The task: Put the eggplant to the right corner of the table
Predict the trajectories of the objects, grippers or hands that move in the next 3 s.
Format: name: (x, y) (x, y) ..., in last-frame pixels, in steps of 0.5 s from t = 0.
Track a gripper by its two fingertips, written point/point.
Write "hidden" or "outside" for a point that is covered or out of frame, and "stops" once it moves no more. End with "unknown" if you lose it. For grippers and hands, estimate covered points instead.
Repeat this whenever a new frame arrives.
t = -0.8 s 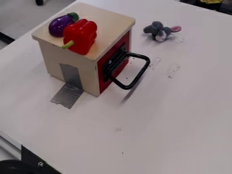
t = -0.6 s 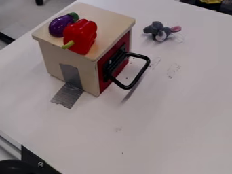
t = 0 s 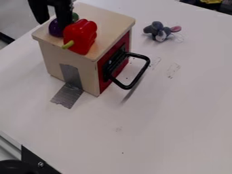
purple toy eggplant: (62, 25) (62, 25) hidden hidden (183, 11) (190, 49) (193, 65)
black robot gripper: (42, 23)/(65, 29) (42, 31)/(59, 37) outside outside (163, 17)/(185, 23) (172, 54)/(193, 61) (177, 69)/(196, 76)

